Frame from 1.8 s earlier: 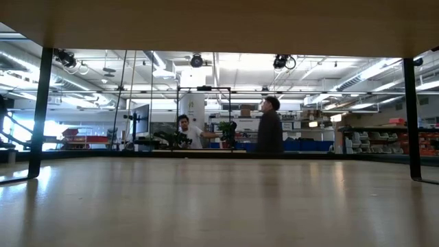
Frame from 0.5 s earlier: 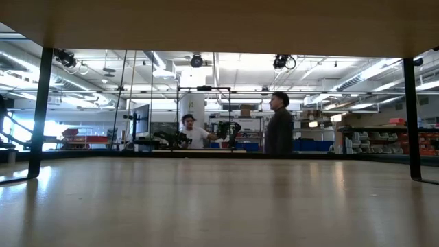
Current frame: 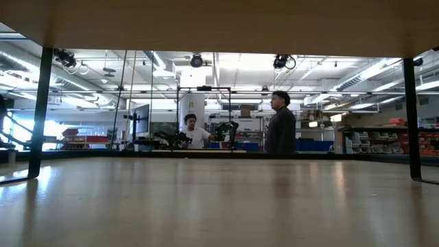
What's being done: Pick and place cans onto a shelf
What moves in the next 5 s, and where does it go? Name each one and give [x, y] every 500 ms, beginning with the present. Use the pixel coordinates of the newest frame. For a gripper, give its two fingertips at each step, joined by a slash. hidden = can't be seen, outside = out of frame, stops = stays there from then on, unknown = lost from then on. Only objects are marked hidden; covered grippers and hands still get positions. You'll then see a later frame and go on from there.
left gripper: outside outside outside outside outside [97, 41]/[93, 36] [102, 44]/[99, 38] [106, 45]/[104, 41] [105, 44]/[102, 39] [110, 53]/[109, 49] [113, 57]/[112, 53]

